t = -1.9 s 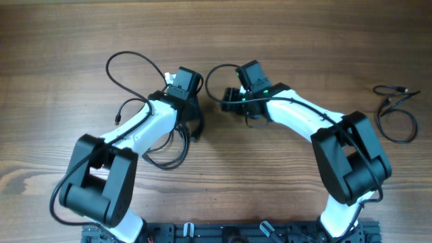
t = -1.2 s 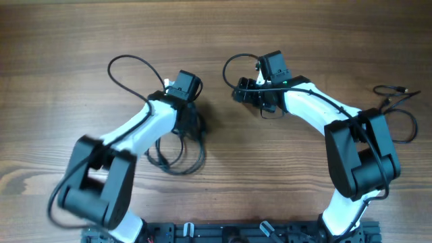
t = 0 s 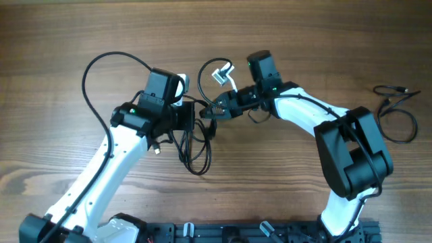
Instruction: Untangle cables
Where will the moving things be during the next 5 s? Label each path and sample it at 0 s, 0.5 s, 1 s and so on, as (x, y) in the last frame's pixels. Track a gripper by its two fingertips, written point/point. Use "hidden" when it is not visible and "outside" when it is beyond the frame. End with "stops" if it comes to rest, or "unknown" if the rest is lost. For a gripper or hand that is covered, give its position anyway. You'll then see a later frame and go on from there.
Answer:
long black cable: (196, 138) (197, 137) (205, 136) (203, 140) (209, 140) (197, 144) (194, 152) (190, 152) (188, 149) stops
black cable with silver plug: (185, 140) (185, 139) (192, 137) (188, 143) (193, 144) (182, 147) (179, 153) (176, 153) (174, 151) stops
robot's left gripper: (189, 114)/(189, 114) (193, 114)/(193, 114) (201, 114)/(201, 114) (215, 125)/(215, 125) (199, 121)/(199, 121) (184, 124)/(184, 124) (183, 134)/(183, 134) (177, 129)/(177, 129) (174, 127)/(174, 127) stops
robot's right gripper: (201, 116)/(202, 115) (201, 106)/(204, 106) (202, 108)/(206, 108) (221, 109)/(237, 113) (222, 110)/(239, 116) (213, 122)/(227, 127) (207, 128)/(222, 133) (204, 138)/(219, 142) (198, 129)/(212, 135) (192, 133)/(202, 137) (196, 122)/(197, 122)

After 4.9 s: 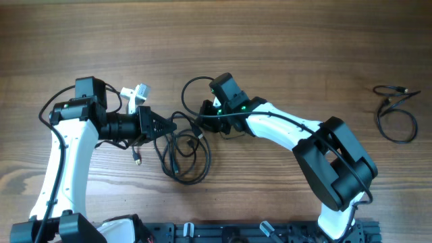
long black cable: (186, 147) (191, 143) (196, 140) (202, 137) (218, 138) (218, 137) (216, 137) (216, 137) (221, 139) (214, 131) (194, 116)
black cable with silver plug: (173, 151) (180, 147) (186, 143) (193, 143) (205, 146) (205, 143) (204, 137) (205, 137) (205, 137) (192, 133) (171, 126)
robot's left gripper: (174, 127)/(175, 127) (165, 133)/(173, 129) (154, 136)/(175, 126) (178, 136)/(198, 134) (202, 148)/(218, 154) (178, 140)/(195, 138) (173, 151)/(188, 144) (185, 150)/(193, 146) (186, 149)/(192, 147) (174, 148)/(175, 148) (156, 143)/(156, 143)
robot's right gripper: (196, 123)/(196, 123) (204, 119)/(204, 119) (213, 107)/(213, 107) (216, 100)/(217, 100) (221, 96)/(222, 96) (233, 105)/(245, 109) (236, 117)/(251, 121) (238, 122)/(253, 125) (262, 126)/(264, 126) (330, 103)/(330, 103) (290, 100)/(305, 107)

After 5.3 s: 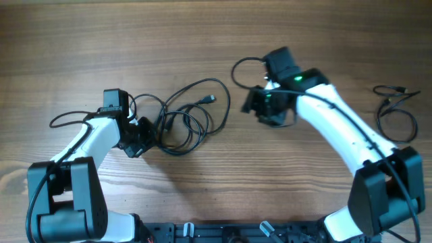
long black cable: (194, 116) (194, 116) (195, 116) (210, 115) (246, 114) (252, 112) (251, 110) (253, 108) (256, 105) (259, 102) (260, 101)
black cable with silver plug: (171, 126) (171, 126) (172, 126) (175, 126) (187, 126) (190, 126) stops
robot's left gripper: (156, 143)/(156, 143) (156, 143)/(156, 143) (156, 143)/(156, 143) (156, 143)/(156, 143) (152, 144)/(169, 129) (158, 144)/(173, 130) (158, 143)/(174, 128) (158, 143)/(174, 127) (161, 140)/(163, 138) (165, 140)/(173, 134) (165, 140)/(178, 130)
robot's right gripper: (238, 110)/(254, 119) (213, 117)/(223, 132) (215, 130)/(220, 137) (280, 120)/(281, 120) (362, 110)/(362, 111) (351, 99)/(359, 106) (342, 71)/(365, 90) (310, 63)/(334, 78) (206, 99)/(220, 98) (188, 132)/(198, 132) (193, 127)/(194, 127)

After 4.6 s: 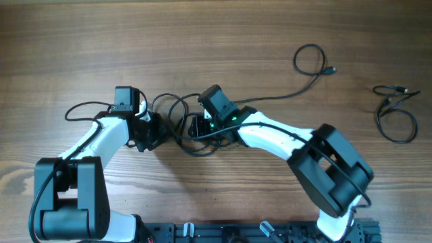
long black cable: (260, 101) (260, 101) (260, 101) (283, 87) (305, 73) (323, 73) (339, 74) (346, 80) (348, 85) stops
black cable with silver plug: (190, 126) (192, 126) (195, 126) (198, 127) (201, 128) (201, 128) (201, 128) (201, 128) (201, 128) (200, 128) (196, 126)
robot's left gripper: (165, 140)/(173, 134) (168, 141)/(182, 130) (179, 147)/(192, 135) (188, 145)/(188, 145) (188, 145)/(188, 145) (188, 145)/(188, 145) (188, 145)/(188, 145) (188, 145)/(188, 145) (189, 142)/(195, 138) (172, 138)/(197, 120) (122, 133)/(144, 110)
robot's right gripper: (189, 132)/(201, 132) (196, 122)/(197, 122) (194, 123)/(195, 123) (197, 85)/(197, 86) (277, 71)/(277, 71) (286, 100)/(286, 100) (304, 93)/(304, 93) (333, 76)/(360, 94) (279, 86)/(306, 95) (223, 105)/(251, 102) (188, 117)/(196, 114)

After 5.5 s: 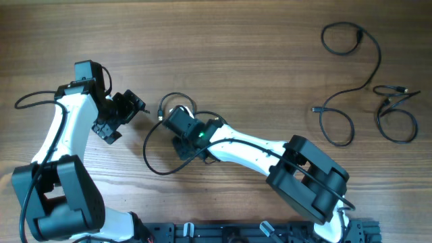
black cable with silver plug: (196, 126) (194, 127) (260, 113) (326, 99) (341, 98) stops
robot's right gripper: (180, 145)/(188, 140) (185, 145)/(191, 141) (208, 103)/(208, 102) (322, 79)/(323, 79) (319, 74)/(352, 84) stops

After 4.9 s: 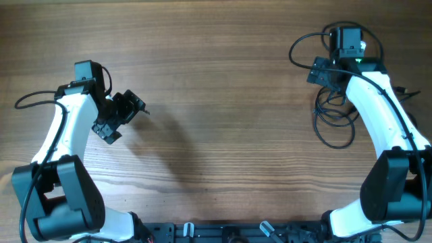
robot's right gripper: (319, 74)/(352, 84) (319, 72)/(353, 82) (350, 48)/(390, 65) (400, 64)/outside (382, 163)/(430, 185) (394, 184)/outside (384, 156)/outside (357, 124)/(412, 122) (318, 123)/(357, 123) stops

